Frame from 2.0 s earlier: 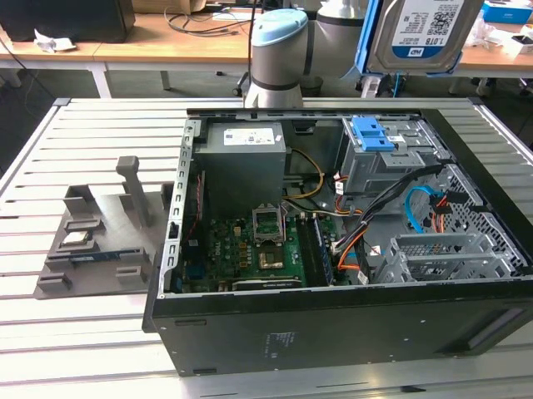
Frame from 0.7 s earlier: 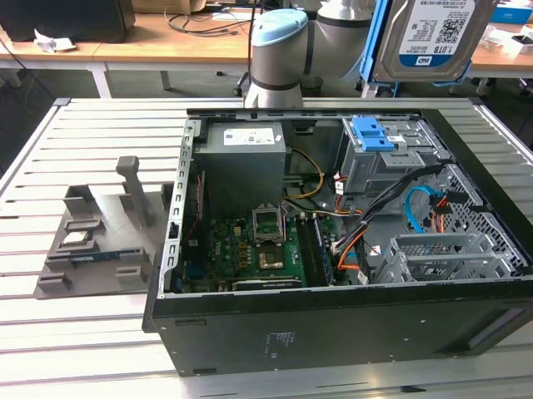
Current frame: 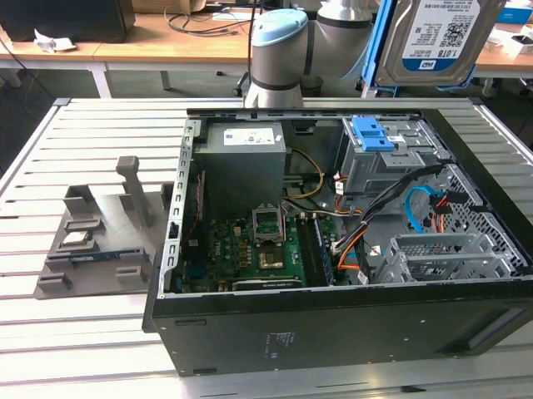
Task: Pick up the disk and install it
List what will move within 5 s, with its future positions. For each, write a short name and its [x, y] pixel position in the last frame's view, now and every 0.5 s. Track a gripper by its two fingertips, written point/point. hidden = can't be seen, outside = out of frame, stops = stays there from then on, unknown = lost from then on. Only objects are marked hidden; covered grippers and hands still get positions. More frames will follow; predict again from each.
hard disk in blue caddy: [441, 12] [444, 13] [449, 16] [456, 21] [464, 31] [464, 39] [462, 45] [460, 51] [458, 57] [453, 67] [451, 71]
gripper: outside outside outside outside outside outside/[484, 11] [462, 6]/[481, 20] [459, 15]/[477, 29] [456, 23]/[473, 37] [452, 33]/[468, 48] [449, 41]/[465, 55]

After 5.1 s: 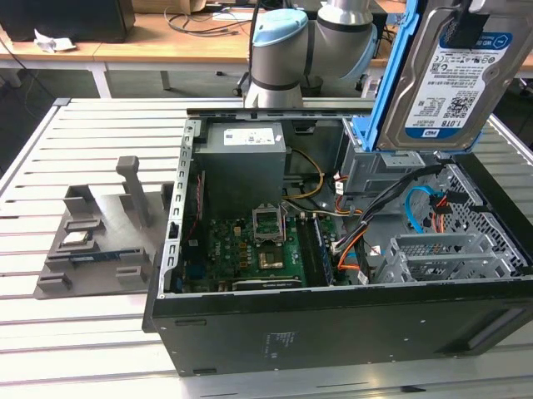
hard disk in blue caddy: [451, 72] [449, 76] [447, 80] [445, 85] [444, 88] [448, 91] [455, 94] [463, 97] [475, 100] [485, 107] [491, 118]
gripper: [449, 42]/[465, 57] [447, 47]/[462, 62] [445, 53]/[460, 68] [443, 59]/[458, 74] [441, 63]/[456, 79] [443, 68]/[457, 84] [449, 72]/[464, 87] [459, 75]/[474, 90] [473, 77]/[489, 93] [484, 83]/[500, 99] [493, 93]/[510, 110]

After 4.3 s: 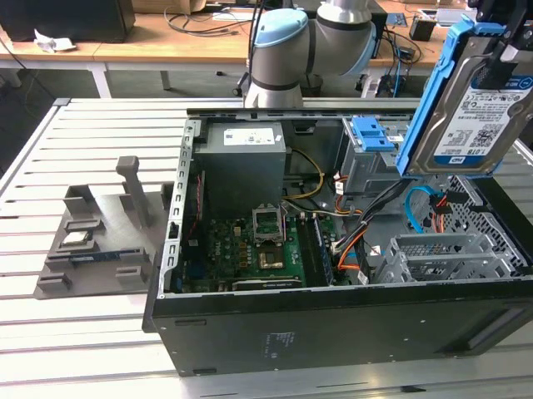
hard disk in blue caddy: [482, 102] [488, 113] [495, 125] [501, 136] [502, 147] [501, 157] [498, 165] [495, 171] [492, 177] [489, 180] [487, 181]
gripper: [479, 79]/[495, 94] [489, 89]/[507, 106] [499, 100]/[517, 118] [507, 113]/[526, 133] [509, 123]/[528, 143] [507, 134]/[526, 155] [504, 142]/[523, 163] [501, 149]/[519, 170] [498, 155]/[516, 176] [496, 156]/[514, 177] [490, 161]/[507, 182]

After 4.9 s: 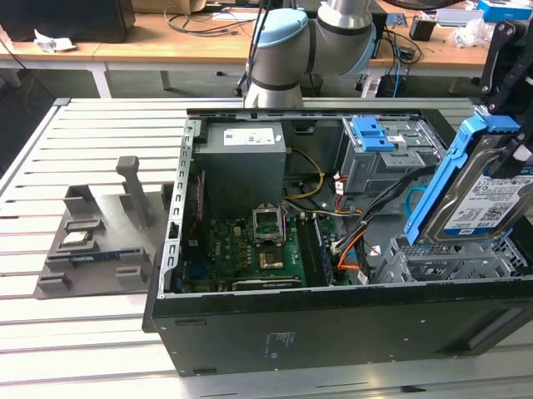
hard disk in blue caddy: [487, 181] [486, 182] [485, 184] [484, 185] [483, 186] [480, 190] [477, 194] [475, 197] [471, 201] [468, 206] [465, 211]
gripper: [491, 160]/[509, 180] [488, 163]/[505, 184] [487, 164]/[503, 184] [487, 164]/[503, 184] [486, 165]/[502, 185] [484, 169]/[500, 189] [480, 172]/[495, 192] [477, 175]/[493, 195] [475, 179]/[490, 199] [471, 185]/[486, 205] [468, 190]/[482, 210]

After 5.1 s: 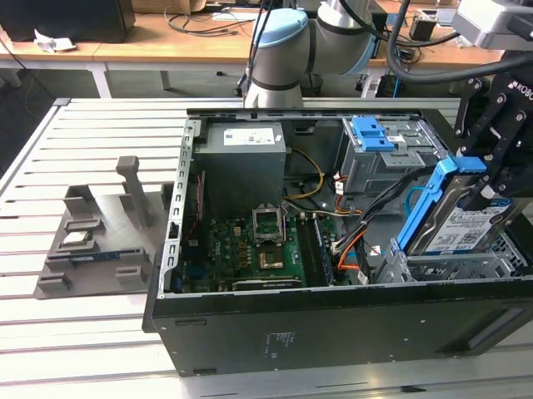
hard disk in blue caddy: [465, 212] [462, 216] [459, 220] [454, 227] [432, 262] [427, 269] stops
gripper: [468, 190]/[482, 210] [465, 195]/[479, 215] [463, 199]/[476, 219] [462, 200]/[475, 220] [461, 200]/[475, 221] [460, 198]/[477, 223] [463, 203]/[473, 218] [468, 210]/[468, 211] [468, 210]/[468, 211] [464, 206]/[471, 216] [462, 201]/[475, 220]

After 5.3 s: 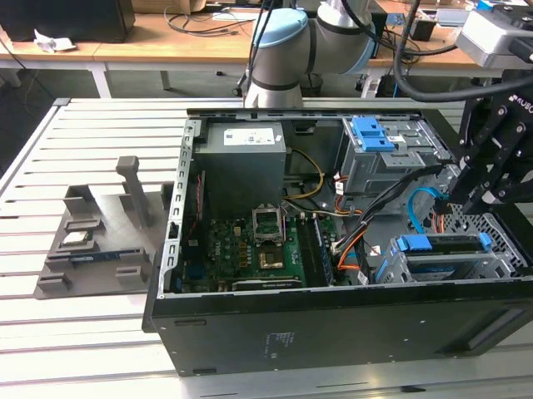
gripper: [472, 196]/[485, 215] [478, 191]/[491, 209] [471, 194]/[484, 211] [468, 191]/[479, 207] [466, 185]/[477, 201] [464, 184]/[475, 199] [464, 188]/[474, 203] [463, 192]/[474, 207] [463, 193]/[474, 208] [463, 194]/[474, 208] [467, 199]/[470, 203]

